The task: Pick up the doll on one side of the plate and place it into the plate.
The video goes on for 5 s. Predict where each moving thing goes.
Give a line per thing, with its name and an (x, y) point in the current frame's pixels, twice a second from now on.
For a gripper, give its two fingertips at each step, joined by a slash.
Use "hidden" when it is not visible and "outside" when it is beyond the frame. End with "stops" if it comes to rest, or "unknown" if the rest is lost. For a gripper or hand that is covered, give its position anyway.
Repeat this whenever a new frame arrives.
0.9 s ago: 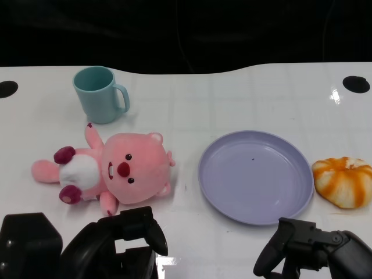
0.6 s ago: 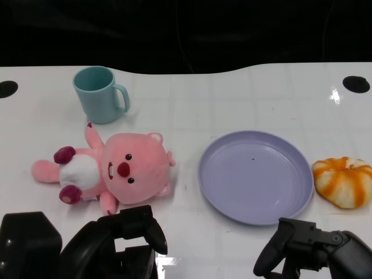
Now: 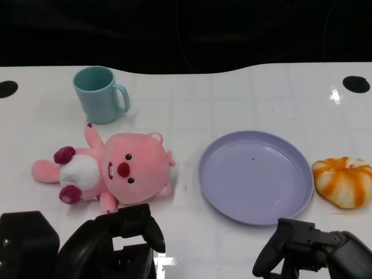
pink plush doll: (110, 170) (110, 170) (110, 170) (110, 170) (110, 170) (110, 170) (109, 165) (108, 164) (111, 169) (126, 161) (176, 149)
left gripper: (155, 277)/(163, 252) (156, 269)/(162, 228) (147, 233)/(151, 164) (117, 216)/(122, 134) (101, 206)/(105, 125) (94, 198)/(100, 134) (93, 188)/(98, 140) (94, 184)/(98, 145) (99, 185)/(100, 150) (117, 173)/(117, 139) (168, 158)/(168, 124)
right gripper: (266, 278)/(255, 274) (265, 278)/(253, 276) (263, 278)/(251, 276) (261, 276)/(250, 273) (260, 276)/(250, 273) (256, 277)/(246, 274) (256, 278)/(245, 276) (257, 278)/(246, 277) (257, 278)/(246, 277) (255, 278)/(244, 276) (252, 278)/(241, 277)

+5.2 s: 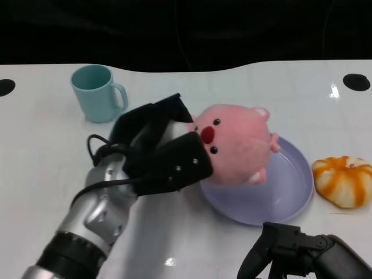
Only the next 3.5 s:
pink plush doll: (201, 146) (247, 149) (252, 151) (258, 152) (263, 153) stops
left gripper: (194, 154)/(192, 121) (235, 155)/(232, 125) (230, 162)/(229, 115) (225, 168)/(226, 105) (220, 174)/(223, 95) (187, 171)/(199, 129) (169, 218)/(176, 184) (152, 264)/(153, 239)
right gripper: (251, 278)/(239, 278) (253, 278)/(242, 278) (255, 278)/(243, 278) (256, 278)/(244, 278) stops

